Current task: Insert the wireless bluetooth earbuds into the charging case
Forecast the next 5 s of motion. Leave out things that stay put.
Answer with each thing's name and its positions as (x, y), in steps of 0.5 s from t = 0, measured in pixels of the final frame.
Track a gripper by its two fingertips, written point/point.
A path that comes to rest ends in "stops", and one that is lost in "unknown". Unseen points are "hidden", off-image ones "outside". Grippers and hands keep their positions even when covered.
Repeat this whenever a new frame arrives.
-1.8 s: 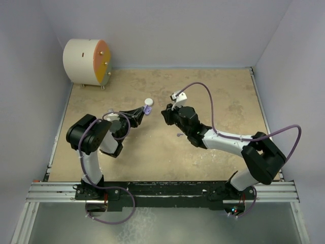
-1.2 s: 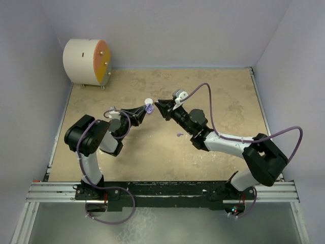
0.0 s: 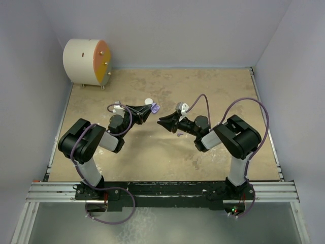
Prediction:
purple earbud: (159, 120) (158, 110) (157, 109) (157, 109) (157, 109) (157, 108) (158, 109) (160, 108) (161, 107) (158, 107) (155, 109)
robot's right gripper: (157, 121)/(158, 119) (158, 111)/(159, 109) (157, 109)/(158, 107) (157, 109)/(158, 107) (157, 109)/(158, 107) (157, 109)/(158, 107) (158, 110)/(159, 108) (158, 113)/(162, 106) (174, 94)/(181, 87) (172, 96)/(185, 91) (171, 122)/(182, 118)

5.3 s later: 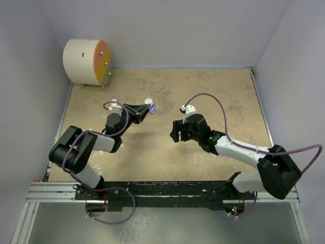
purple earbud: (180, 135) hidden hidden hidden hidden hidden hidden (186, 133) (186, 133) (186, 133) hidden
robot's right gripper: (171, 134)/(182, 130) (169, 139)/(180, 135) (168, 141)/(178, 137) (167, 140)/(177, 136) (166, 138)/(176, 134) (168, 134)/(179, 131) (172, 131)/(183, 128) (173, 123)/(184, 120) (180, 125)/(190, 123) (182, 126)/(191, 125) (183, 132)/(191, 131)

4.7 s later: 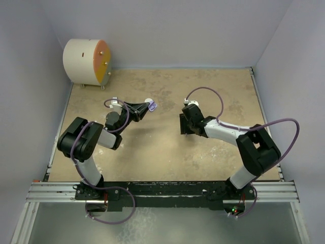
purple earbud: (186, 133) hidden hidden hidden hidden hidden (172, 89) (166, 97) (162, 101) stops
robot's right gripper: (182, 130)/(191, 129) (183, 132)/(190, 131) (183, 131)/(188, 131) (184, 131)/(187, 130) (185, 128)/(187, 128) (177, 91)/(179, 91) (170, 87)/(172, 85) (164, 94)/(166, 92) (161, 101)/(162, 99) (160, 103)/(161, 101) (160, 99)/(161, 97)

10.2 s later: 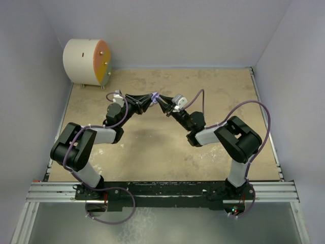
robot's right gripper: (156, 98)/(159, 95) (156, 97)/(159, 94) (157, 97)/(160, 94) (158, 96)/(162, 93) (158, 96)/(161, 93) (158, 96)/(162, 93) (158, 95)/(164, 91) (156, 72)/(161, 69) (156, 91)/(161, 88) (161, 92)/(166, 89) (162, 92)/(166, 89)

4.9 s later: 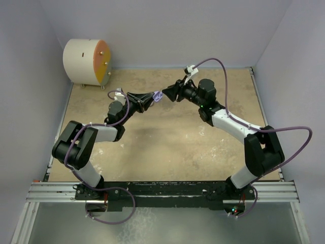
purple earbud: hidden hidden (161, 93) (161, 93) hidden hidden hidden (163, 90) (166, 89) (169, 85) (167, 86)
robot's right gripper: (162, 90)/(167, 88) (161, 94)/(164, 91) (161, 94)/(164, 92) (161, 94)/(164, 92) (160, 93)/(163, 90) (160, 93)/(162, 91) (161, 92)/(162, 91) (162, 90)/(163, 89) (166, 89)/(167, 88) (165, 85)/(167, 83) (165, 86)/(167, 84)

